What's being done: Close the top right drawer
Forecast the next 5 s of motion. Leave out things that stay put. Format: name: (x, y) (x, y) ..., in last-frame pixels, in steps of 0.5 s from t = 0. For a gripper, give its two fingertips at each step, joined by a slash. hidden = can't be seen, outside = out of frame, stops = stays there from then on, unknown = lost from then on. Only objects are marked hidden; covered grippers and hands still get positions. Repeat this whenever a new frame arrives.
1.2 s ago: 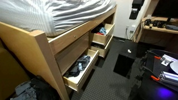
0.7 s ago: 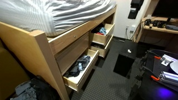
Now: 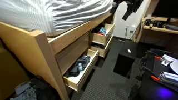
gripper: (122, 18)/(112, 13) (116, 17)/(105, 11) (118, 16)/(109, 11) (125, 12)/(118, 6) (120, 15)/(116, 9) (118, 29)/(113, 24) (114, 30)/(109, 27) (117, 33)/(111, 32) (122, 32)/(116, 32) (123, 33)/(117, 34) (124, 34)/(118, 36)

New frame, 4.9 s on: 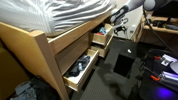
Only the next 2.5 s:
wooden drawer with blue and red clothes: (103, 34) (103, 34) (101, 34) (100, 34) (100, 34) (99, 34)
gripper: (124, 34)/(118, 36) (119, 37)/(113, 38) (115, 40)/(109, 39) (114, 39)/(108, 38) (112, 38)/(107, 36) (112, 38)/(107, 36)

